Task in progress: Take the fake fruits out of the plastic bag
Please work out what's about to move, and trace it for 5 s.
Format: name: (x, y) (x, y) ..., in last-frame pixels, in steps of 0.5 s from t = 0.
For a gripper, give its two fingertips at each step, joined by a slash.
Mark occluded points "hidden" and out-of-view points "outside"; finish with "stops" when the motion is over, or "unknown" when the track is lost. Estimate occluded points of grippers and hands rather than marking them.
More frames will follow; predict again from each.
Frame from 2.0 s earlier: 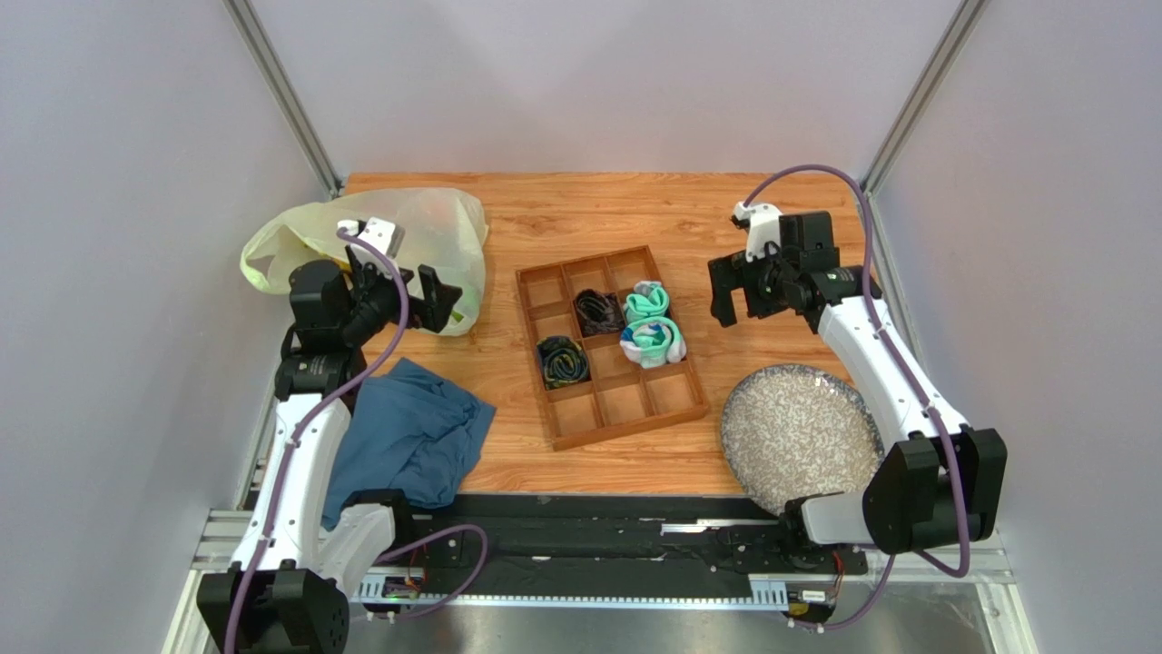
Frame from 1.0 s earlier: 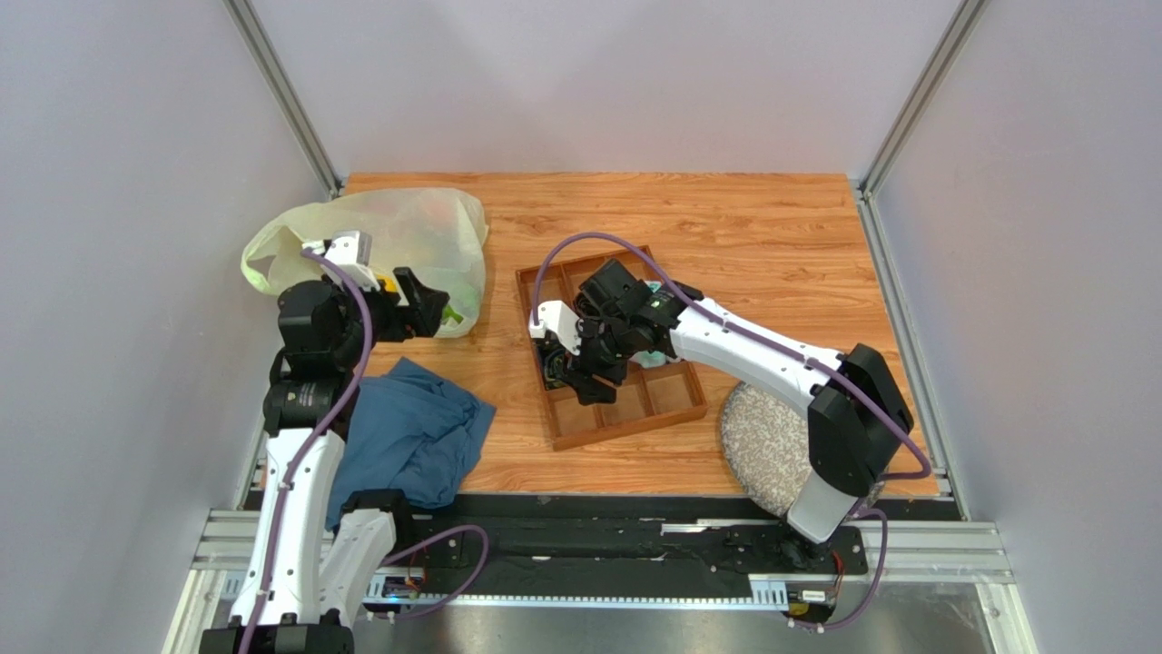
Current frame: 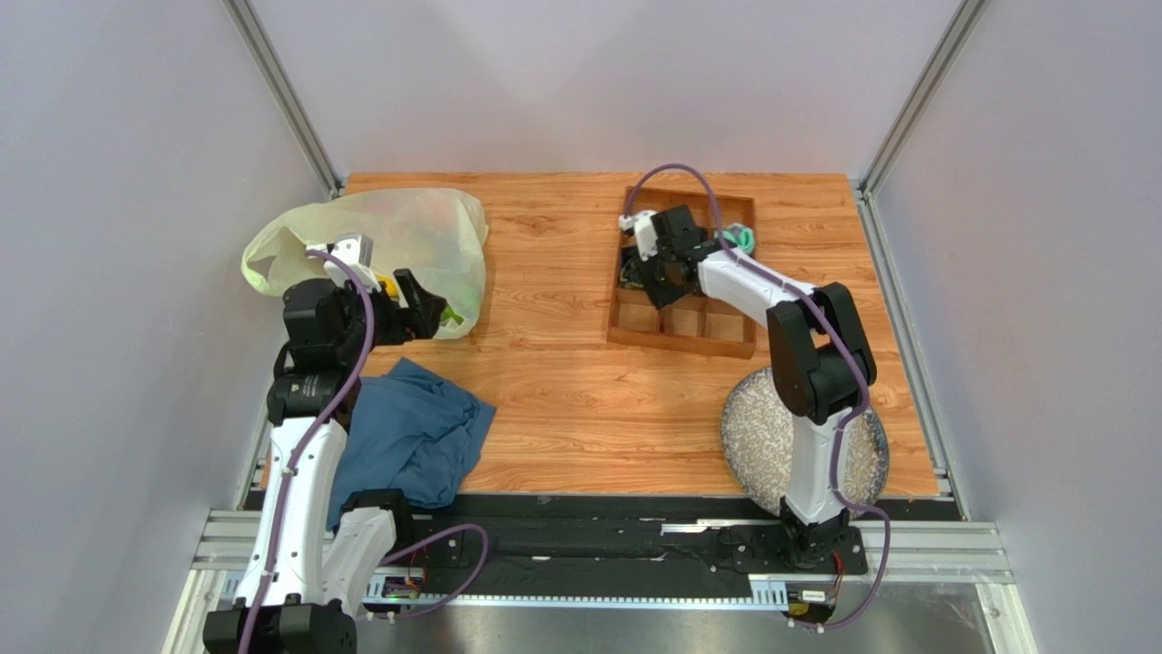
wooden compartment tray: (683, 271) (728, 250) (741, 243) stops
pale green plastic bag: (378, 256) (378, 256) (378, 256) (385, 256) (385, 255) (410, 255) (491, 272) (561, 330) (590, 346) (586, 356) (586, 356)
small green toy watermelon: (447, 312) (447, 312) (447, 312) (447, 312) hidden hidden (537, 249) hidden (652, 347) (661, 382) (661, 385)
yellow toy lemon: (381, 283) (381, 283) (381, 283) (381, 283) (381, 283) hidden (468, 291) (548, 357) (575, 373) (574, 382) (574, 383)
red toy dragon fruit: hidden hidden hidden hidden hidden hidden (437, 282) (515, 355) (525, 358) stops
yellow toy bananas: hidden hidden hidden (341, 269) (341, 269) hidden (486, 277) (560, 351) (571, 355) (559, 374) (559, 374)
dark red toy grapes: hidden hidden hidden hidden hidden hidden (505, 256) hidden (614, 356) (616, 381) (616, 381)
toy peach: hidden hidden hidden hidden hidden (403, 222) (467, 253) hidden (558, 302) stops
robot's left gripper: (397, 303)/(442, 299) (400, 302)/(444, 297) (314, 199)/(379, 206) (237, 301)/(301, 284) (234, 303)/(292, 285) (295, 280)/(295, 280) (430, 284)/(430, 284) (488, 359)/(488, 359) (488, 382)/(488, 382) (499, 342)/(499, 342) (503, 334)/(503, 334)
robot's right gripper: (653, 301)/(666, 293) (701, 264)/(714, 258) (641, 250)/(677, 224) (479, 333)/(496, 298) (407, 342)/(429, 306) (445, 329)/(445, 329) (622, 234)/(622, 234) (689, 296)/(689, 296) (723, 312)/(741, 303) (640, 290)/(662, 256) (581, 359)/(582, 352)

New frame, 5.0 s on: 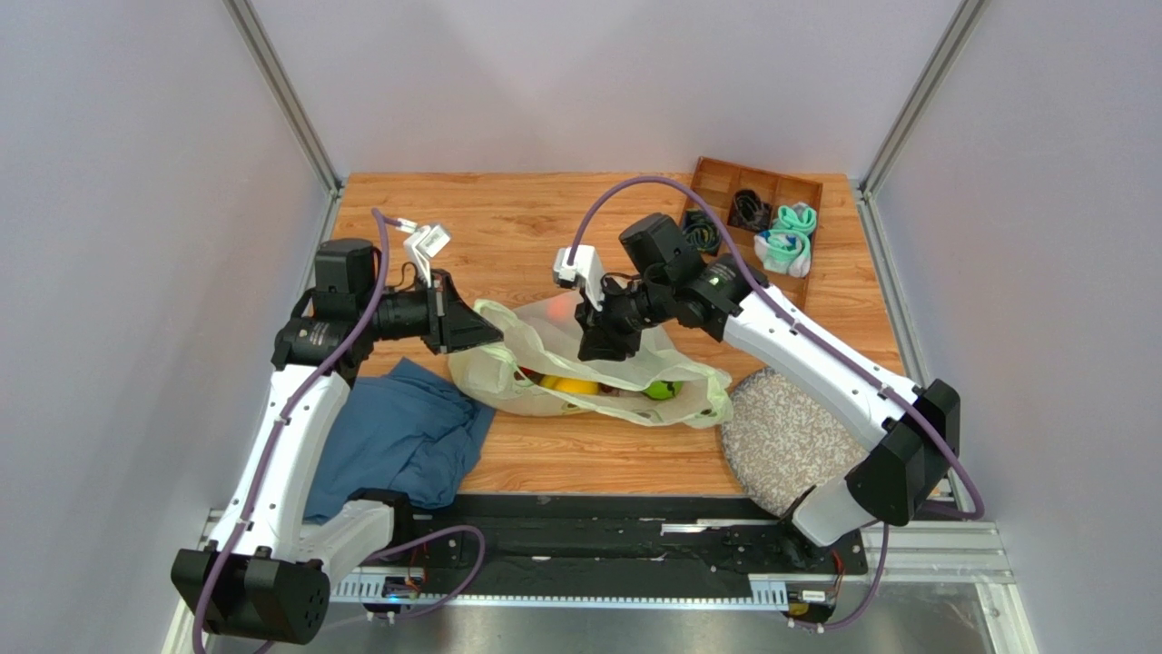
small green toy watermelon: (661, 385) (661, 387) (661, 387) (660, 386) (658, 382) (659, 376) (661, 374) (659, 376) (634, 342) (735, 326) (784, 382)
robot's left gripper: (503, 334)/(503, 334) (506, 324)/(506, 324) (509, 306)/(509, 306) (506, 331)/(506, 331) (503, 341)/(503, 341) (505, 336)/(505, 336) (509, 328)/(509, 328) (509, 327)/(509, 327) (509, 326)/(509, 326) (511, 320)/(511, 320) (511, 316)/(511, 316)
robot's right gripper: (580, 357)/(581, 350) (597, 382)/(596, 377) (621, 413)/(620, 410) (646, 384)/(645, 382) (658, 390)/(658, 384) (656, 347)/(664, 315) (650, 363)/(657, 334) (652, 394)/(657, 357) (631, 361)/(638, 326) (703, 287)/(731, 259) (768, 417)/(798, 397)

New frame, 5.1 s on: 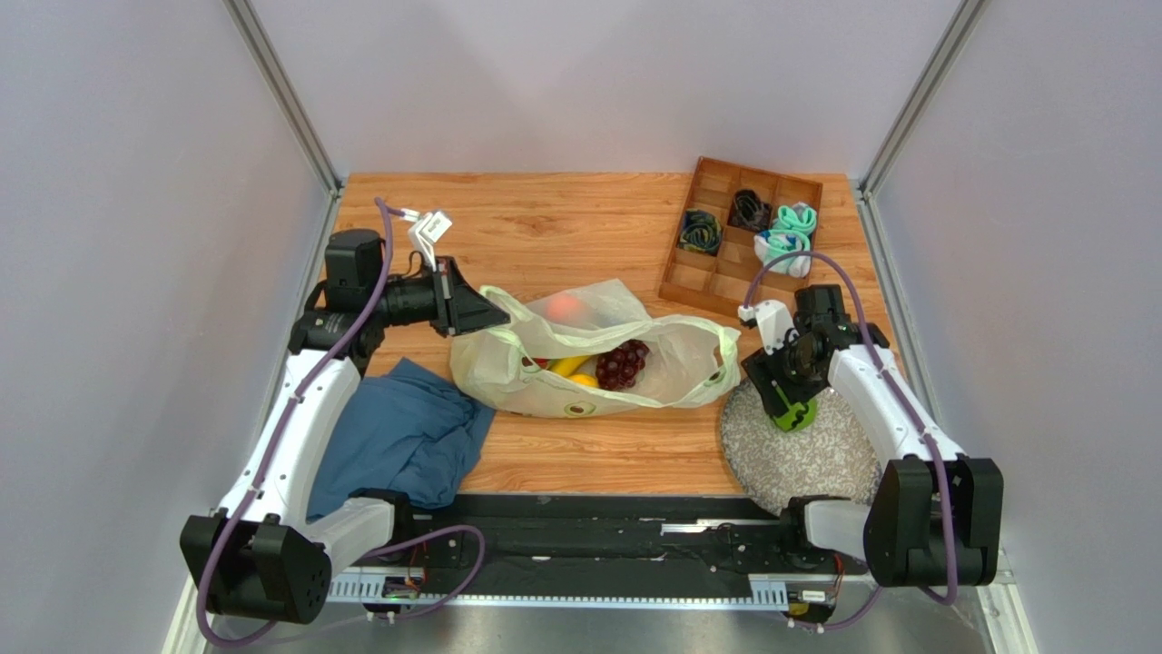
pale green plastic bag: (592, 354) (592, 354) (592, 356) (588, 358) (587, 362) (583, 367) (578, 368) stops
yellow toy lemon: (579, 387) (579, 387) (581, 389) hidden hidden (573, 400) (575, 401) (577, 403) (570, 384) (623, 335) (793, 343)
robot's left gripper: (510, 317)/(510, 317) (508, 324)/(508, 324) (481, 348)/(481, 348) (476, 366)/(476, 366) (479, 364)/(479, 364) (478, 366)/(478, 366) (477, 364)/(477, 364) (476, 364)/(476, 364) (474, 362)/(474, 362) (475, 352)/(475, 352) (474, 345)/(474, 345)
robot's right gripper: (770, 409)/(800, 388) (740, 327)/(784, 299) (610, 377)/(613, 358) (588, 445)/(590, 417) (593, 499)/(596, 455) (592, 397)/(595, 366) (595, 399)/(599, 364) (576, 425)/(573, 381) (575, 418)/(573, 383) (566, 327)/(573, 280) (799, 365)/(836, 354)

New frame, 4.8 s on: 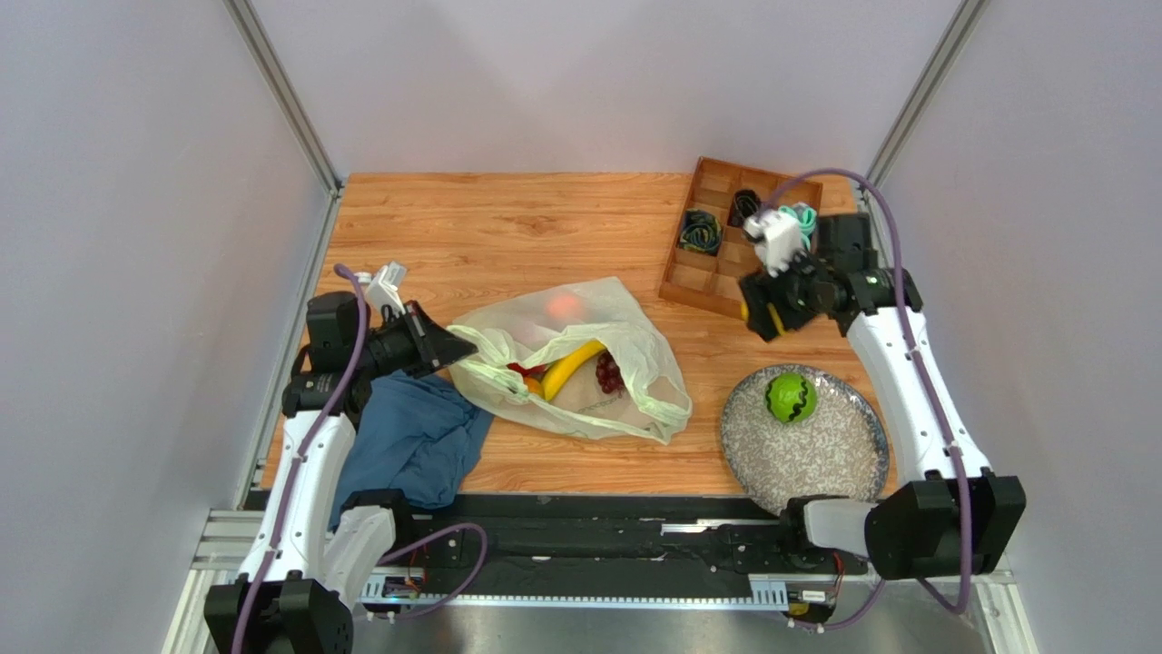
yellow toy lemon: (763, 312) (842, 395) (839, 407) (829, 407) (822, 407) hidden (826, 409) hidden (826, 409) stops
red-orange toy mango: (532, 387) (532, 387) hidden (529, 387) (522, 394) (517, 394) (518, 392) (523, 366) (683, 315) (851, 350) (867, 429)
yellow toy bananas: (570, 369) (570, 368) (572, 364) (570, 367) (562, 377) (554, 386) (552, 389) (556, 384) (561, 379) stops
robot's left gripper: (474, 346)/(474, 346) (473, 339)/(473, 339) (470, 337)/(470, 337) (484, 346)/(484, 346) (486, 396)/(486, 396) (480, 402)/(480, 402) (479, 406)/(479, 406) (478, 401)/(478, 401) (477, 377)/(477, 377) stops
robot's right gripper: (750, 324)/(782, 303) (812, 402)/(849, 393) (808, 405)/(852, 395) (753, 311)/(791, 277) (583, 388)/(585, 371) (538, 418)/(551, 381) (510, 401)/(534, 371) (532, 395)/(544, 371) (639, 323)/(654, 297) (884, 392)/(911, 405) (842, 418)/(882, 444)

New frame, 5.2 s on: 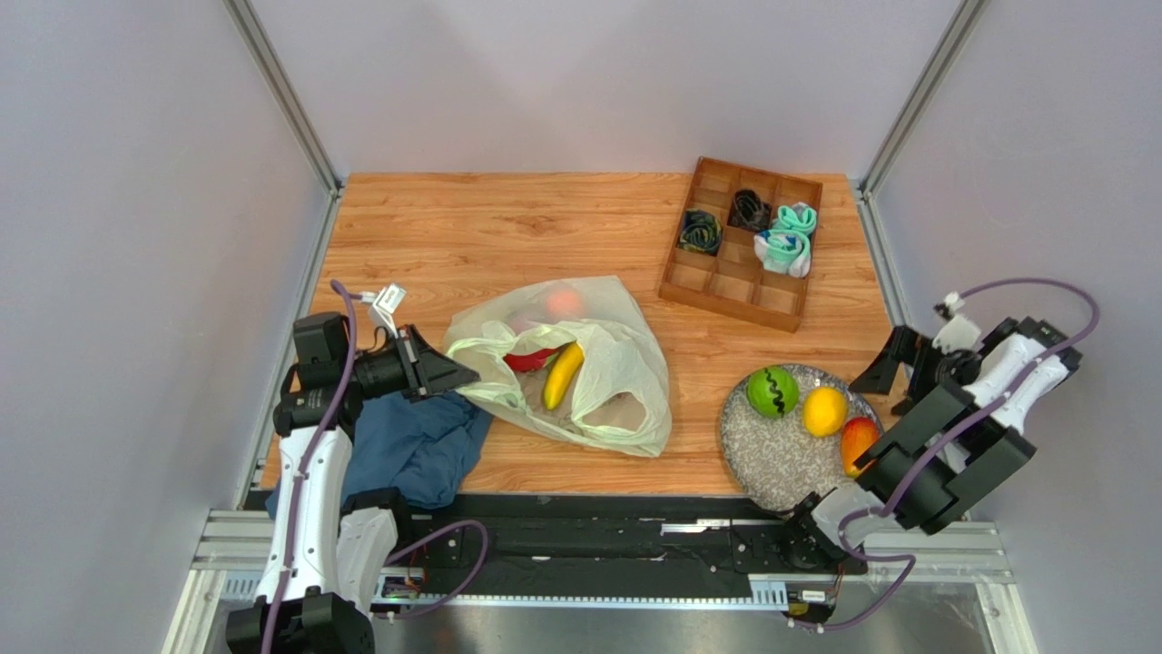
pale green plastic bag: (561, 367) (561, 367) (561, 367) (557, 368) (556, 368) (556, 368) (549, 379) (538, 393) (530, 403) (529, 403) (538, 397)
red toy dragon fruit: (528, 354) (528, 354) (525, 358) (525, 347) (521, 353) hidden hidden hidden hidden hidden (532, 389)
yellow toy bananas: (563, 376) (563, 376) hidden (550, 365) hidden (534, 391) (506, 389) hidden hidden (483, 421) (518, 417)
robot's left gripper: (478, 374)/(478, 374) (478, 374)/(478, 374) (477, 395)/(477, 395) (477, 397)/(477, 397) (477, 396)/(477, 396) (478, 396)/(478, 396) (473, 395)/(473, 395) (463, 409)/(463, 409) (463, 421)/(463, 421) (464, 424)/(464, 424) (456, 390)/(456, 390)
robot's right gripper: (850, 387)/(890, 408) (635, 356)/(641, 304) (566, 389)/(556, 363) (565, 423)/(541, 391) (549, 394)/(543, 385) (544, 365)/(542, 355) (532, 391)/(531, 365) (503, 381)/(503, 337) (502, 415)/(496, 361) (503, 397)/(498, 363) (523, 392)/(523, 353)

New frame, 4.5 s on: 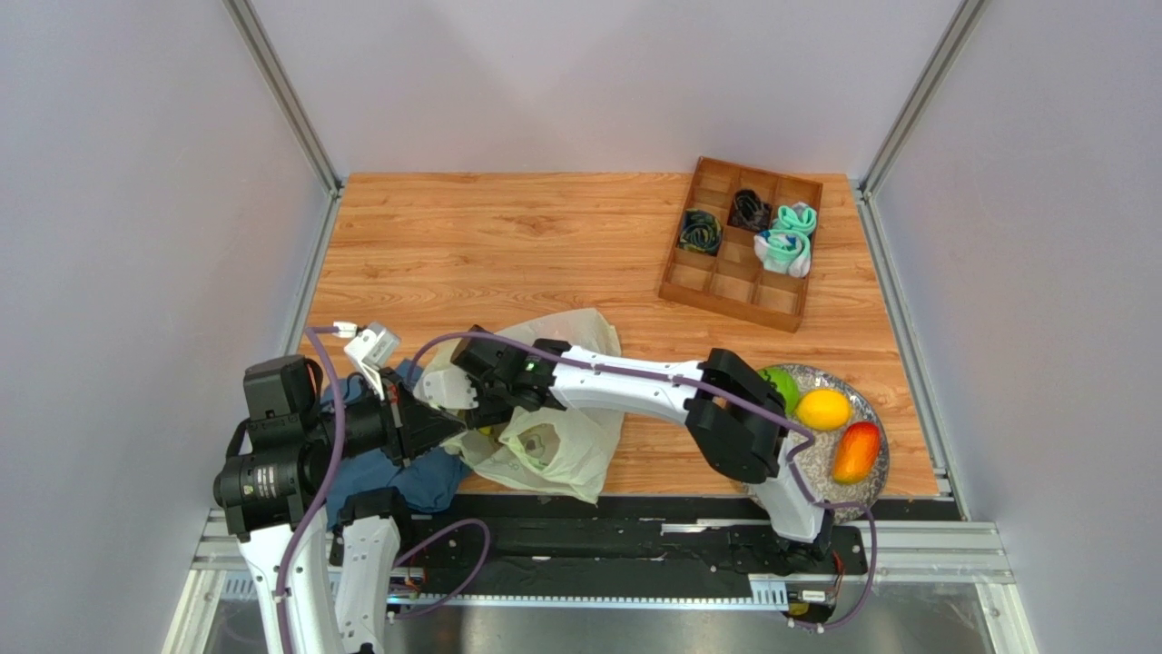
pale green plastic bag: (530, 403) (539, 396) (533, 388) (531, 386) (534, 390) (534, 391) (534, 388) (534, 386) stops
red toy dragon fruit: hidden (532, 389) (512, 372) (497, 363) (503, 368) (510, 371) (512, 372) (515, 371) (514, 373) (532, 382) (594, 316)
yellow toy bananas: (483, 421) (521, 416) (493, 371) hidden hidden (528, 391) hidden (525, 403) hidden (519, 354) (522, 358)
robot's left gripper: (465, 421)/(465, 421) (454, 386)/(454, 386) (453, 339)/(453, 339) (450, 327)/(450, 327) (448, 347)/(448, 347) (448, 347)/(448, 347) (450, 352)/(450, 352) (451, 356)/(451, 356) (449, 356)/(449, 356) (445, 338)/(445, 338) (445, 330)/(445, 330)
robot's right gripper: (507, 400)/(502, 364) (526, 390)/(527, 352) (489, 331)/(489, 316) (511, 354)/(512, 339) (463, 381)/(466, 368) (567, 366)/(577, 353) (512, 386)/(549, 358) (490, 366)/(532, 350) (494, 370)/(519, 361) (544, 394)/(558, 364) (516, 319)/(530, 280)

